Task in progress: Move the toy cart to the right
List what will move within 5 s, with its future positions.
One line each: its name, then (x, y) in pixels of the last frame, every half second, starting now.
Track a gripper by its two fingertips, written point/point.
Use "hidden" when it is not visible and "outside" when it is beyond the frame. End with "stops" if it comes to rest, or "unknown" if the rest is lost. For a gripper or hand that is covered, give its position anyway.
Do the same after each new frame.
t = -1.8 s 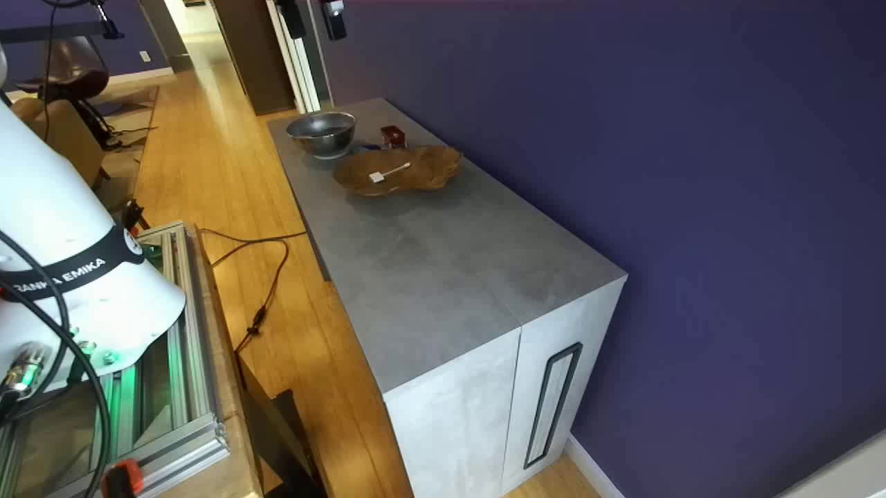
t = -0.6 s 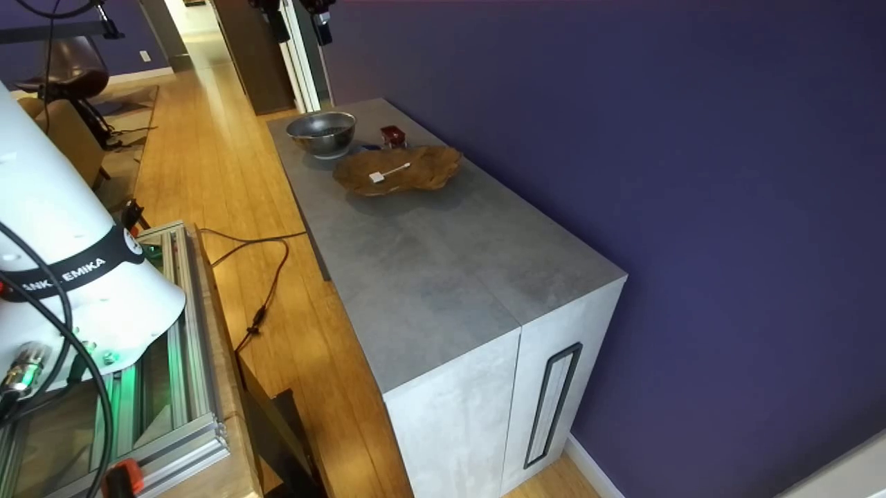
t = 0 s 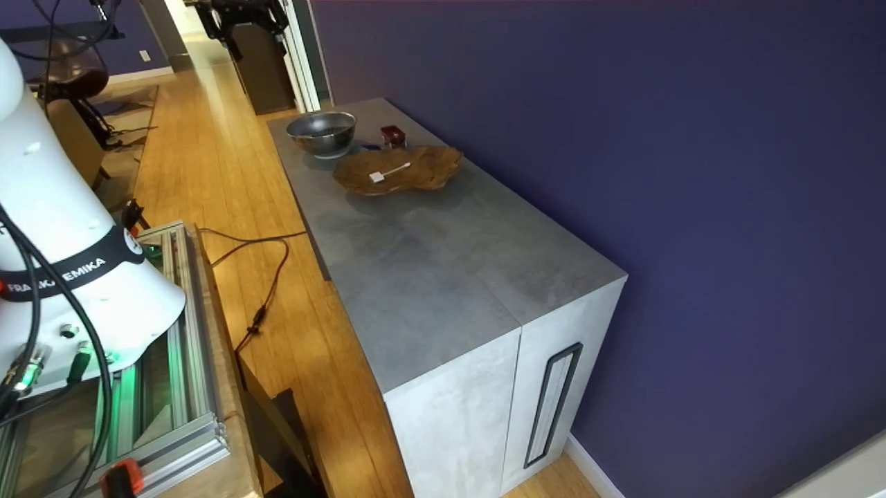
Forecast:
gripper: (284, 54)/(244, 60) (329, 76)/(292, 84) (335, 83)/(300, 90) (368, 111)/(336, 115) (374, 112)/(343, 112) (393, 111)/(360, 114) (387, 109)/(356, 113) (388, 111)/(359, 118) (398, 106)/(370, 113) (404, 98)/(375, 107) (410, 105)/(384, 119)

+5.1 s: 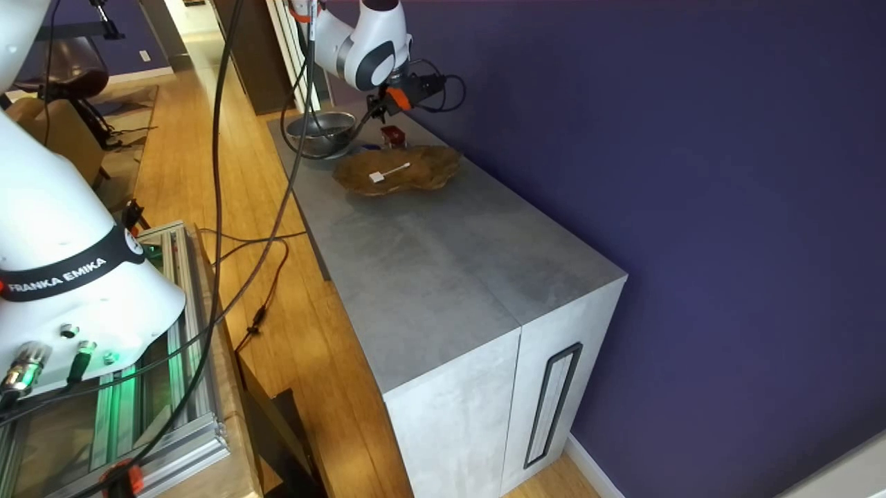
red toy cart: (393, 138) (393, 138) (393, 138) (393, 138) (393, 138) (399, 119) (425, 120) (402, 138) (400, 145) (457, 181) (478, 208)
gripper: (410, 108)/(384, 122) (396, 120)/(377, 131) (391, 128)/(380, 134) (391, 137)/(383, 142) (390, 139)/(389, 140) (392, 123)/(391, 124) (424, 116)/(423, 116) (386, 142)/(385, 142) (389, 144)/(388, 144) (450, 175)/(448, 175) (467, 221)/(465, 221)

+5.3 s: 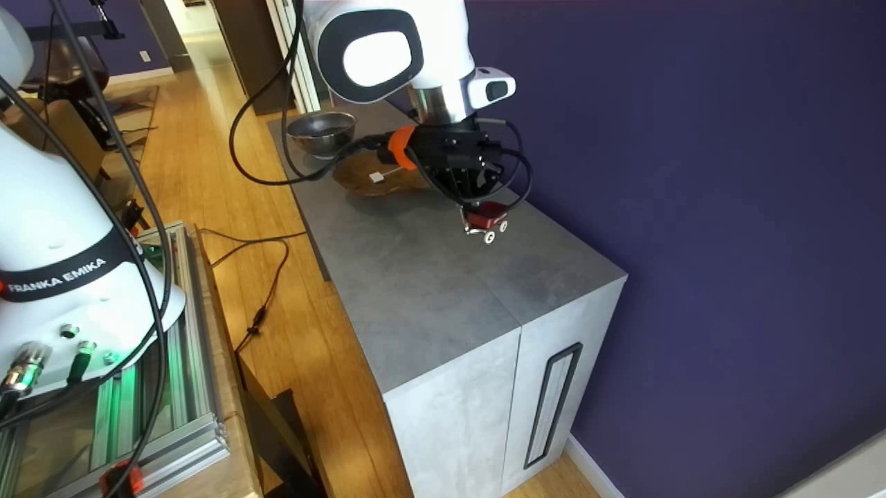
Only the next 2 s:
red toy cart: (485, 220) (521, 252) (536, 253) (556, 246) (562, 254)
gripper: (474, 217)/(472, 217) (503, 251)/(501, 250) (519, 251)/(517, 250) (540, 244)/(538, 243) (546, 255)/(544, 254)

